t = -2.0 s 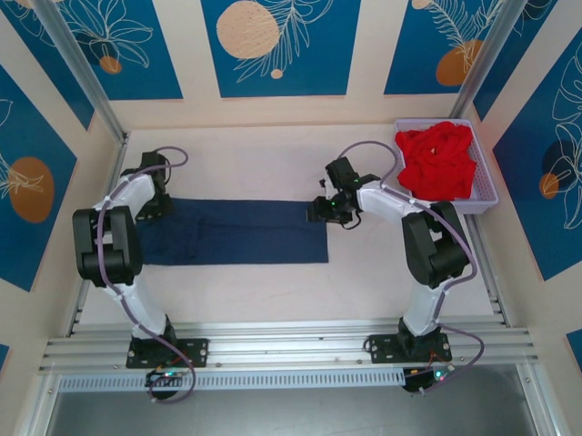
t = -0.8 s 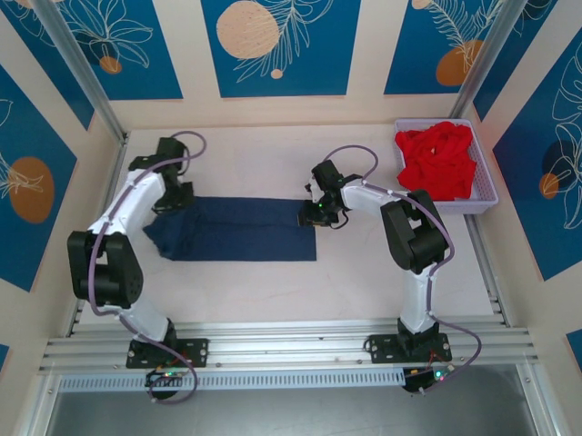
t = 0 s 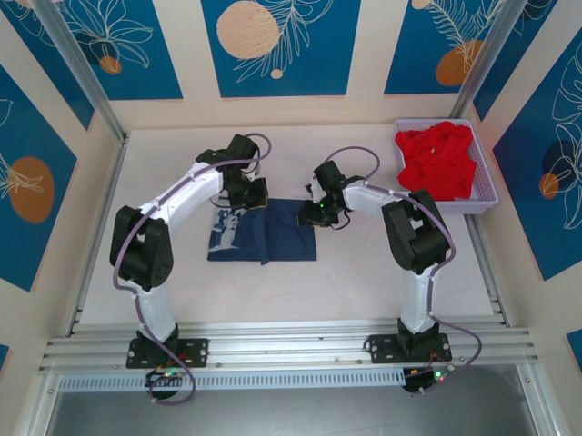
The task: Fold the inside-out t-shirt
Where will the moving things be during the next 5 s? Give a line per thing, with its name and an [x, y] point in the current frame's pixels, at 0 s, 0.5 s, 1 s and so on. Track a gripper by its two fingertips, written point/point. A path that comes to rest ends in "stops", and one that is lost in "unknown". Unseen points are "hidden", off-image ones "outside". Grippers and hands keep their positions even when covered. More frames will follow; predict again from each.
navy blue t-shirt: [263, 230] [267, 231] [267, 228] [267, 228] [270, 227] [270, 227] [280, 231] [292, 240] [297, 244] [298, 238] [299, 226]
robot's left gripper: [262, 206]/[262, 206] [282, 208]/[293, 204] [270, 208]/[294, 201] [288, 235]/[310, 233] [322, 240]/[344, 248] [239, 198]/[260, 192] [235, 233]/[256, 227] [251, 222]/[272, 218] [245, 212]/[266, 209] [256, 215]/[273, 213] [267, 214]/[271, 213]
robot's right gripper: [301, 224]/[309, 224] [313, 216]/[326, 218] [322, 212]/[339, 217] [296, 196]/[310, 198] [327, 181]/[342, 184] [287, 235]/[297, 237] [309, 210]/[317, 214] [302, 184]/[317, 185] [317, 196]/[335, 199] [311, 205]/[325, 207] [311, 205]/[315, 206]

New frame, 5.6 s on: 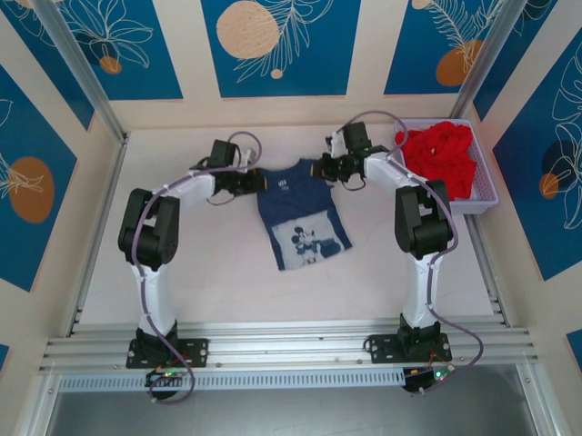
navy blue t-shirt: [301, 213] [298, 219] [299, 231] [305, 222] [304, 221] [304, 221] [304, 221] [286, 214] [204, 186] [184, 184] [165, 182]
robot's left gripper: [265, 186]/[265, 186] [256, 118]/[256, 118] [271, 229]/[272, 229] [282, 207]/[282, 207] [274, 211]/[278, 211] [256, 211]/[275, 209] [273, 224]/[288, 223] [267, 220]/[268, 220] [167, 174]/[169, 174] [114, 174]/[139, 181] [133, 208]/[168, 198]
robot's right gripper: [313, 173]/[314, 173] [309, 105]/[310, 105] [314, 217]/[315, 218] [328, 210]/[330, 210] [325, 208]/[331, 209] [333, 195]/[351, 198] [330, 206]/[348, 210] [325, 205]/[342, 208] [316, 198]/[333, 200] [321, 200]/[342, 201] [351, 198]/[384, 196]

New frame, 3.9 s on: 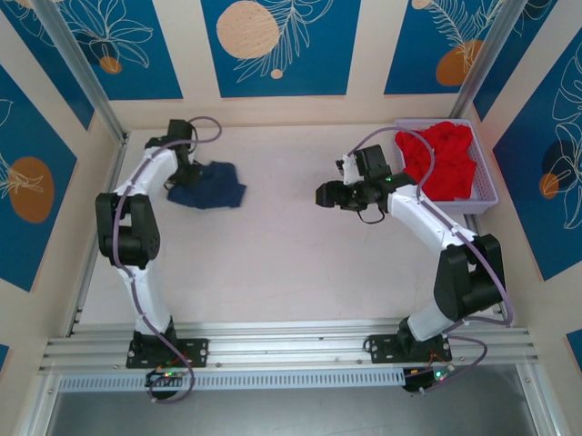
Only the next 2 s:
navy blue t-shirt: [207, 186] [188, 184] [169, 182] [154, 181] [154, 181]
robot's left gripper: [183, 182]/[185, 182] [116, 174]/[138, 182] [129, 194]/[164, 186] [151, 225]/[183, 217] [166, 214]/[197, 212]
robot's right gripper: [318, 199]/[335, 201] [318, 200]/[336, 202] [346, 194]/[379, 192] [357, 210]/[388, 206] [366, 209]/[396, 206]

